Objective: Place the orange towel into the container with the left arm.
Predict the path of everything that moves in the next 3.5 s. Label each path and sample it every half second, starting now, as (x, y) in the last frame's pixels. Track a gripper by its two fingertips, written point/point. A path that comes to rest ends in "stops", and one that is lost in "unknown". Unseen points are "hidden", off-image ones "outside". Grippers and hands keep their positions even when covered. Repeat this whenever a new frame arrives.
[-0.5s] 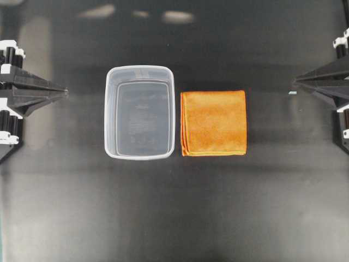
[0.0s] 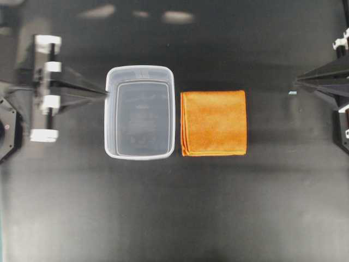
orange towel: (214, 123) (214, 123) (214, 123) (214, 124) (215, 126) (216, 127) (191, 120) (157, 110)
left gripper: (108, 92)/(108, 96) (145, 93)/(146, 109) (182, 93)/(185, 122) (206, 98)/(208, 129) (207, 108)/(209, 128) (209, 119)/(209, 127) (181, 114)/(181, 119) (145, 103)/(145, 108)
right gripper: (296, 80)/(295, 83) (296, 75)/(297, 89) (297, 70)/(298, 96) (298, 68)/(299, 99) stops

